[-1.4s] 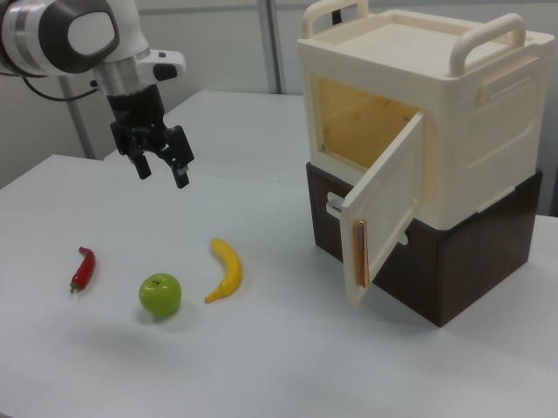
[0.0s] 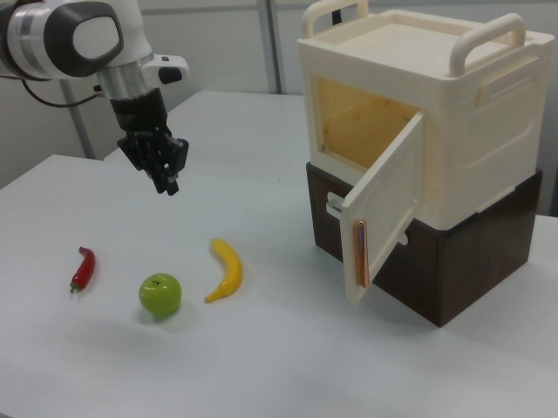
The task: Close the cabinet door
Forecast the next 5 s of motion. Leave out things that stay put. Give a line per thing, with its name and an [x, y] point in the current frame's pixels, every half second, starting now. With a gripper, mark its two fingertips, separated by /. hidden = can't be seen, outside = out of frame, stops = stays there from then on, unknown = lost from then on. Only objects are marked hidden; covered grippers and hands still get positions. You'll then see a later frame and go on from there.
cream cabinet door with copper handle: [386, 203] [386, 203] [386, 203] [386, 203] [386, 203] [369, 192] [352, 182] [342, 168] [361, 142] [367, 134] [367, 134]
gripper: [193, 198]/[184, 197] [202, 193]/[202, 193] [263, 159]/[263, 159] [352, 132]/[351, 132] [417, 164]/[417, 164] [406, 184]/[405, 184] [374, 167]/[374, 167] [358, 150]/[358, 149] [386, 123]/[385, 122] [378, 130]/[377, 129] [274, 154]/[273, 153]

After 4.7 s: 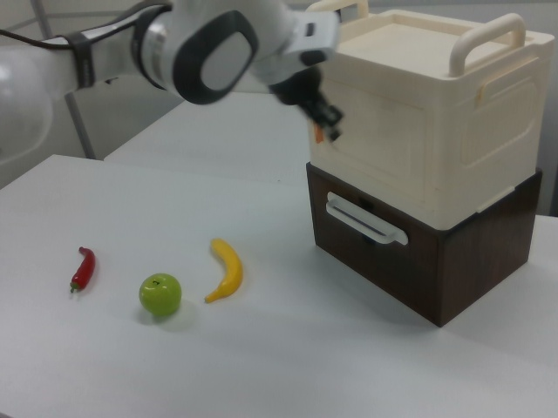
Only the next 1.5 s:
gripper: [350, 144]/[348, 143] [238, 156]/[237, 156] [170, 171]/[169, 171] [174, 190]/[167, 189]

